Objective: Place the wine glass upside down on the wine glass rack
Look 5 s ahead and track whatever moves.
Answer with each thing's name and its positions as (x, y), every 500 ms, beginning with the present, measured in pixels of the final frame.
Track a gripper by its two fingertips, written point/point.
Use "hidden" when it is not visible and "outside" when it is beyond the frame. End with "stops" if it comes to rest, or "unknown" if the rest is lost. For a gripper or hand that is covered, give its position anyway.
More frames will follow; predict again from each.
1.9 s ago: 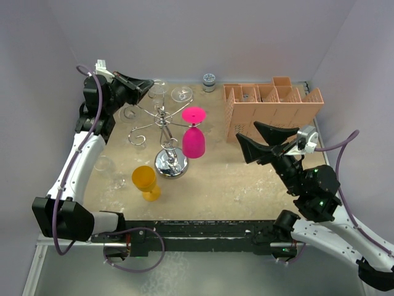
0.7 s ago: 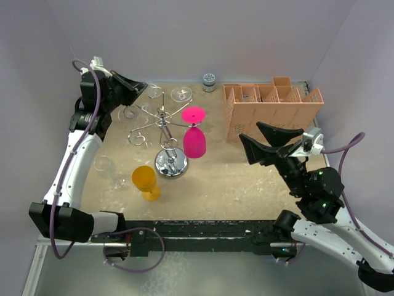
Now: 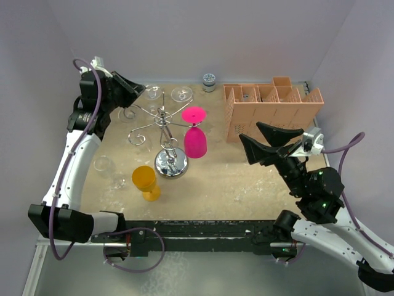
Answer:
clear wine glass: (109, 171) (109, 171) (109, 171) (109, 171) (109, 171) (109, 171) (108, 172) (99, 166) (71, 139) (80, 99) (133, 69)
robot's left gripper: (142, 89)/(144, 87) (139, 87)/(143, 83) (119, 86)/(127, 79) (85, 136)/(97, 127) (99, 159)/(106, 154) (106, 161)/(112, 156) (110, 163)/(111, 162) (105, 159)/(105, 159) (68, 135)/(68, 135) (61, 96)/(61, 96) (115, 69)/(115, 69)
robot's right gripper: (240, 133)/(256, 122) (240, 133)/(256, 122) (237, 133)/(252, 123) (235, 127)/(249, 126) (239, 129)/(252, 130) (240, 128)/(254, 130) (250, 126)/(263, 128) (243, 123)/(256, 125) (238, 120)/(251, 122) (224, 117)/(234, 116) (210, 109)/(216, 108)

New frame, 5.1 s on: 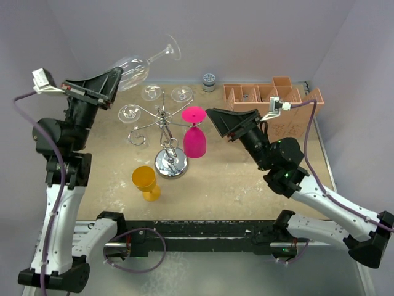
clear wine glass: (141, 67) (173, 68) (188, 74) (200, 80) (207, 86) (216, 91) (232, 113) (217, 134) (202, 147) (193, 151) (188, 154)
robot's left gripper: (119, 68)/(118, 68) (150, 67)/(150, 67) (168, 74)/(168, 74) (180, 80)/(180, 80) (186, 85)/(186, 85) (181, 95)/(178, 92) (160, 104)/(159, 102) (146, 111)/(147, 110) (117, 121)/(120, 118) (113, 125)/(117, 121) (112, 125)/(117, 121)
robot's right gripper: (209, 109)/(213, 108) (209, 88)/(210, 93) (212, 78)/(212, 85) (213, 75)/(212, 82) (218, 74)/(218, 75) (229, 74)/(229, 75) (244, 99)/(244, 99) (221, 127)/(221, 127) (197, 142)/(198, 142) (188, 145)/(188, 145) (181, 152)/(181, 151)

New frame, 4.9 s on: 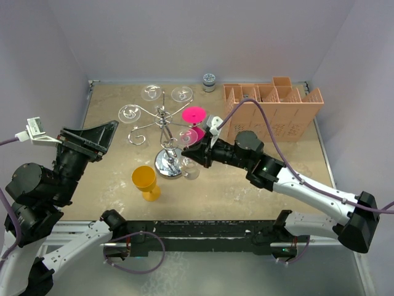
clear wine glass: (154, 101) (154, 101) (154, 101) (154, 101) (154, 101) (157, 101) (161, 102) stops
clear wine glass: (189, 154) (185, 151) (182, 149) (177, 151) (173, 153) (171, 156) (169, 161) (169, 163) (169, 162) stops
robot's right gripper: (182, 151)/(183, 150) (180, 144)/(180, 144) (177, 142)/(178, 142) (173, 146)/(173, 145) (167, 148)/(168, 148) (165, 151)/(165, 151) (161, 156)/(161, 156) (161, 157)/(161, 157) (161, 159)/(161, 159) (165, 155)/(165, 154) (164, 156)/(166, 152)

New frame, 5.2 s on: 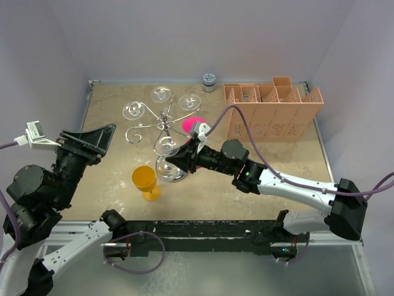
yellow wine glass: (146, 183) (146, 183) (146, 183) (146, 183) (143, 179) (120, 158) (86, 117) (96, 71) (136, 60) (147, 60) (156, 72)
robot's left gripper: (110, 129)/(114, 124) (111, 142)/(117, 137) (128, 175)/(139, 169) (130, 181)/(138, 178) (133, 182)/(133, 182) (107, 160)/(107, 160) (71, 126)/(71, 126) (80, 85)/(81, 85) (116, 70)/(116, 70) (127, 70)/(128, 70) (134, 80)/(134, 80)
robot's right gripper: (166, 158)/(168, 153) (175, 163)/(181, 150) (202, 150)/(209, 137) (214, 146)/(223, 135) (218, 145)/(227, 134) (210, 138)/(219, 130) (217, 133)/(226, 126) (206, 116)/(215, 108) (193, 77)/(195, 82) (175, 47)/(175, 57) (175, 46)/(173, 50)

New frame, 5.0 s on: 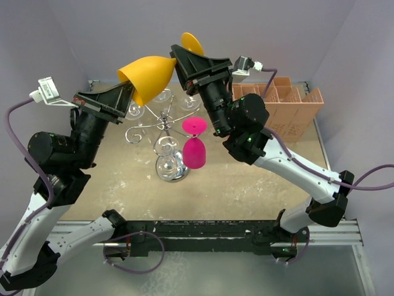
yellow wine glass: (156, 72) (152, 82) (170, 86) (152, 103) (135, 120) (110, 149) (112, 144) (113, 148) (105, 146) (95, 152) (124, 159)
robot's left gripper: (134, 79)/(134, 79) (127, 90)/(129, 90) (98, 99)/(101, 99) (90, 87)/(87, 86) (96, 94)/(93, 87) (86, 118)/(83, 110) (93, 126)/(92, 117) (108, 122)/(108, 118) (95, 126)/(95, 125) (80, 133)/(80, 133) (121, 139)/(121, 139)
robot's right gripper: (174, 45)/(173, 50) (171, 56)/(171, 57) (190, 59)/(190, 59) (175, 66)/(175, 66) (135, 99)/(136, 98) (105, 131)/(106, 130) (108, 127)/(108, 127) (107, 131)/(107, 131) (100, 147)/(109, 133) (125, 163)/(133, 141) (173, 152)/(181, 132)

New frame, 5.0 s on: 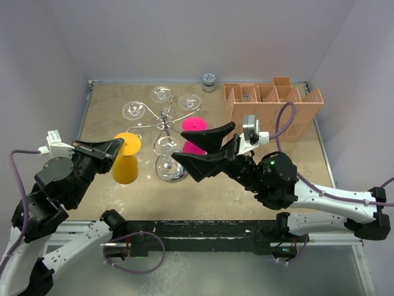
yellow wine glass: (126, 159) (143, 149) (143, 143) (141, 142) (135, 142) (129, 146) (132, 149) (130, 153) (135, 152) (139, 147) (140, 146)
robot's left gripper: (122, 139)/(122, 139) (141, 129)/(141, 129) (140, 124)/(140, 124) (137, 123)/(137, 123) (129, 123)/(129, 123) (123, 127)/(123, 127) (129, 131)/(129, 130) (126, 134)/(129, 129) (126, 133)/(133, 127) (111, 131)/(121, 125) (74, 141)/(87, 134)
robot's right gripper: (174, 152)/(182, 132) (180, 154)/(187, 138) (181, 155)/(187, 140) (186, 156)/(192, 140) (189, 153)/(194, 139) (189, 153)/(194, 140) (188, 153)/(194, 141) (187, 153)/(193, 140) (185, 153)/(192, 140) (187, 152)/(196, 140) (218, 138)/(233, 135)

